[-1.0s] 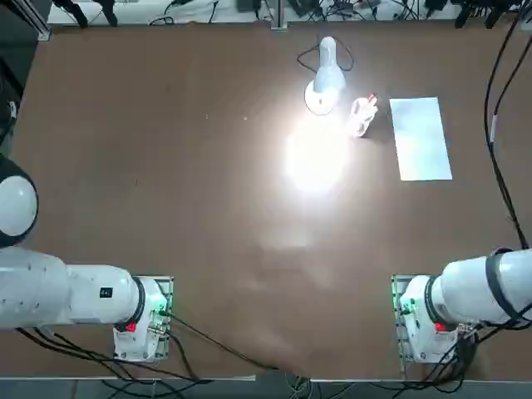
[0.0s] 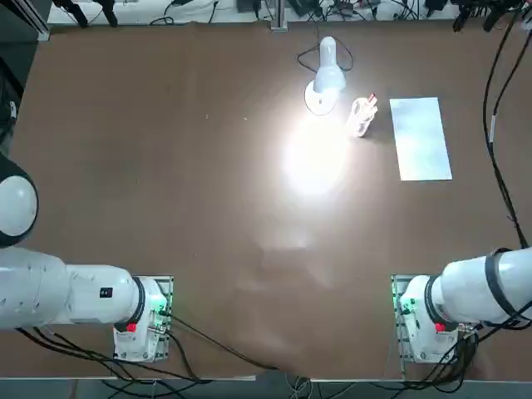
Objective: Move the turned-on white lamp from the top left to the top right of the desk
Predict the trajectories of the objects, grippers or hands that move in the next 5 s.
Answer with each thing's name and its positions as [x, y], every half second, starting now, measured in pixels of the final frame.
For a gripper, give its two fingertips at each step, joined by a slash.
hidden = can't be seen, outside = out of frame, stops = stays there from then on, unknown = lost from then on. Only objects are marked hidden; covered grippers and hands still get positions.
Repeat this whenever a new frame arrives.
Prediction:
white desk lamp: [325, 79] [325, 79] [325, 79] [325, 79] [325, 79] [325, 79] [325, 79] [332, 65] [341, 45] [377, 23] [439, 22]
right gripper: [456, 31]/[487, 31] [405, 32]/[433, 27] [343, 36]/[371, 34] [320, 47]/[345, 44] [316, 54]/[342, 54] [317, 58]/[340, 58] [320, 62]/[337, 62] [330, 45]/[345, 46] [343, 22]/[358, 23] [349, 10]/[365, 12] outside

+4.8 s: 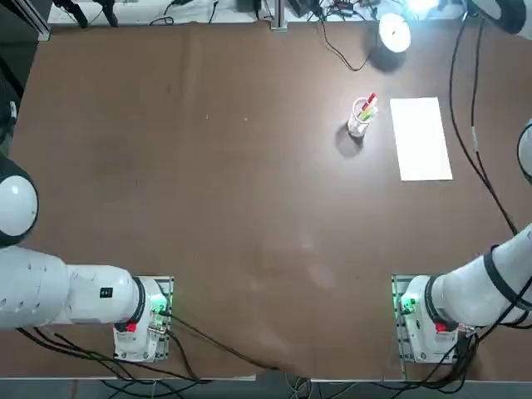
white desk lamp: [409, 10] [468, 35] [484, 61] [482, 62] [480, 63] [477, 65] [474, 67] stops
right gripper: outside [485, 3]/[500, 7] [496, 28]/[511, 33] [494, 30]/[509, 35] [492, 32]/[507, 37] [488, 34]/[503, 39] [485, 38]/[500, 43] [482, 39]/[500, 44] [483, 27]/[509, 33] [481, 10]/[511, 14] [469, 13]/[499, 15]

